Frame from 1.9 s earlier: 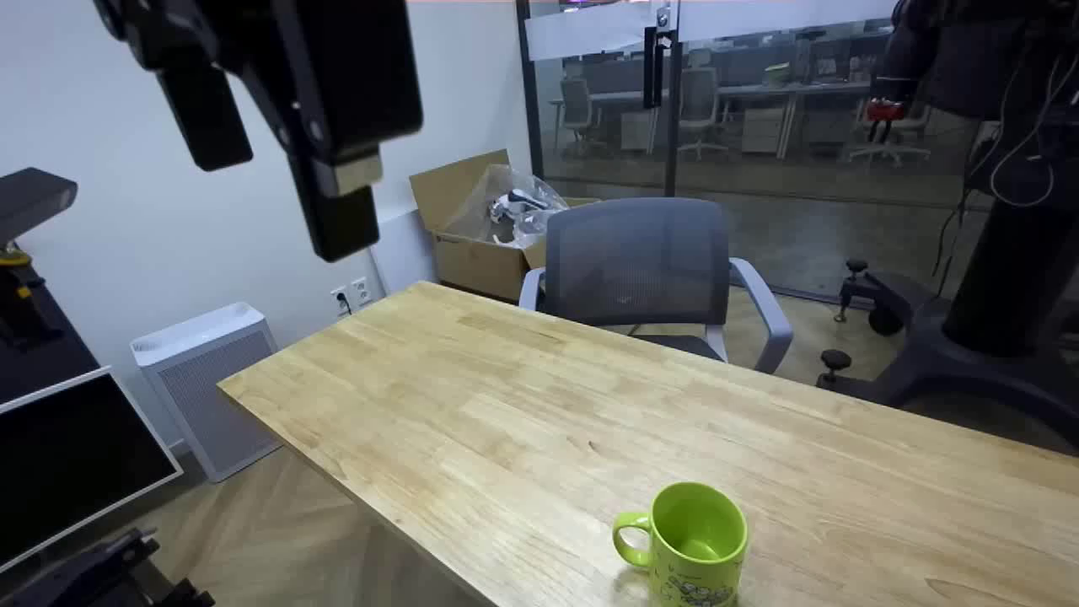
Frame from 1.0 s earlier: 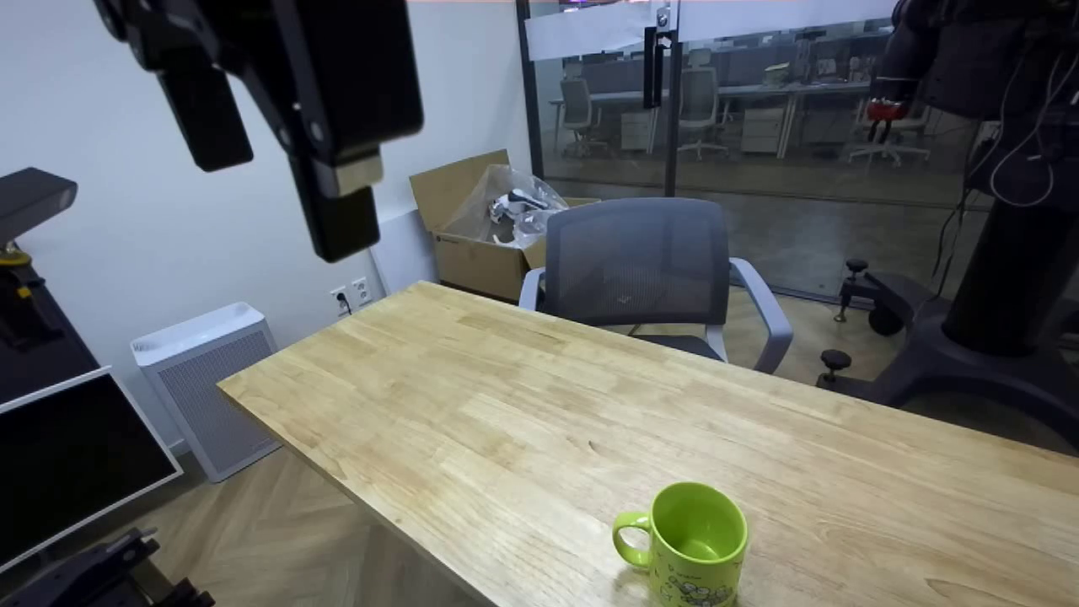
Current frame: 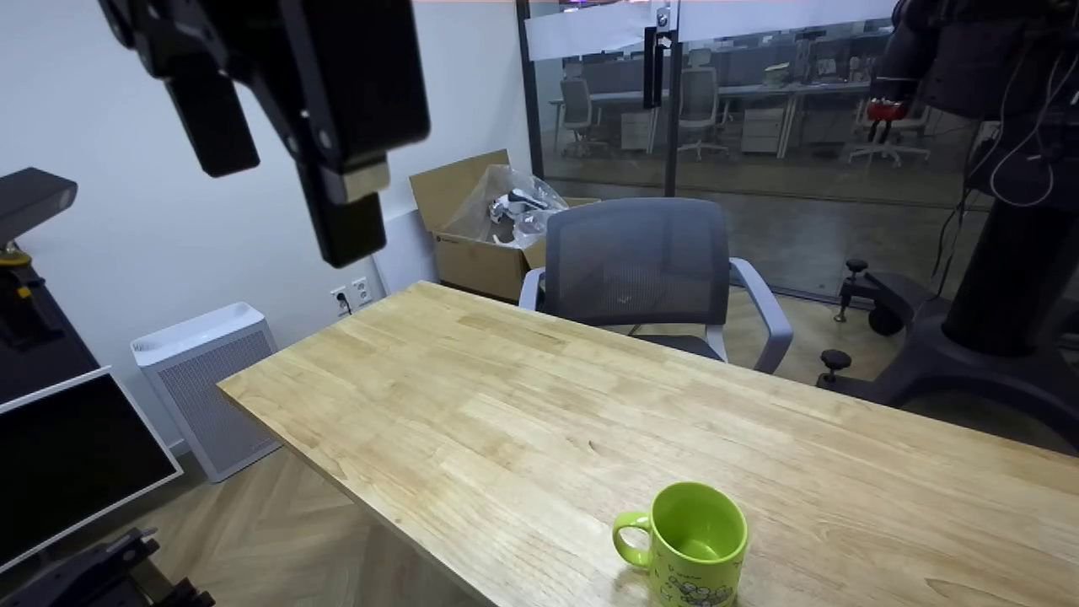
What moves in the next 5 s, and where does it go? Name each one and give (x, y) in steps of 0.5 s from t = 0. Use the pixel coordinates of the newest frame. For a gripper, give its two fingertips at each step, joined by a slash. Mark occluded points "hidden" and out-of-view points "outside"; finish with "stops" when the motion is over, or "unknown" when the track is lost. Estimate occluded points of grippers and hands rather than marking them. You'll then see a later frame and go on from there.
gripper: (360, 246)/(244, 169) (481, 308)/(355, 243) (530, 435)/(410, 355) (645, 496)/(523, 417) (765, 406)/(641, 346) (886, 457)/(744, 389) (932, 530)/(781, 446) (931, 526)/(781, 444) (900, 519)/(762, 444) (850, 547)/(732, 478) (856, 580)/(739, 508)

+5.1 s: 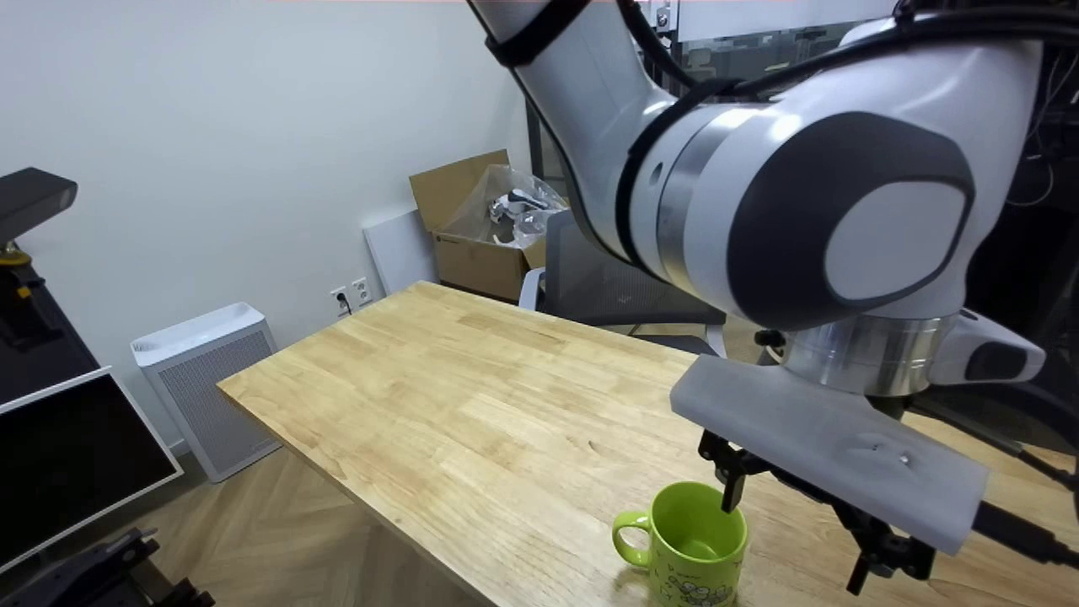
green mug: (690, 550) (690, 550) (690, 551) (690, 553) (704, 577) (710, 589) (715, 573) (721, 534) (709, 501) (667, 480) (630, 469)
gripper: (853, 581)/(737, 510) (836, 594)/(725, 524) outside/(719, 550) outside/(719, 566) outside/(737, 602) outside outside/(758, 600) (782, 559)/(771, 553) (764, 533)/(753, 527) (718, 504)/(708, 499) (673, 483)/(664, 479)

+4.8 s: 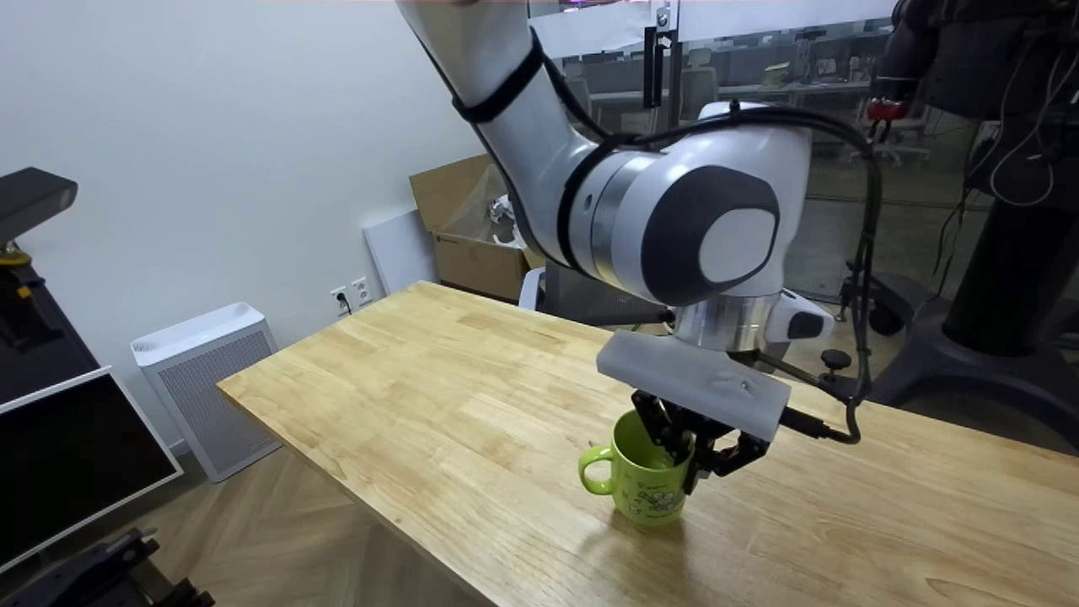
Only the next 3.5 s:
green mug: (642, 469) (611, 470) stops
gripper: (690, 489)/(682, 484) (653, 486)/(645, 482) (647, 489)/(640, 486) (663, 494)/(643, 485) (699, 506)/(638, 482) (712, 481)/(635, 454) (730, 421)/(650, 400) (746, 385)/(662, 366)

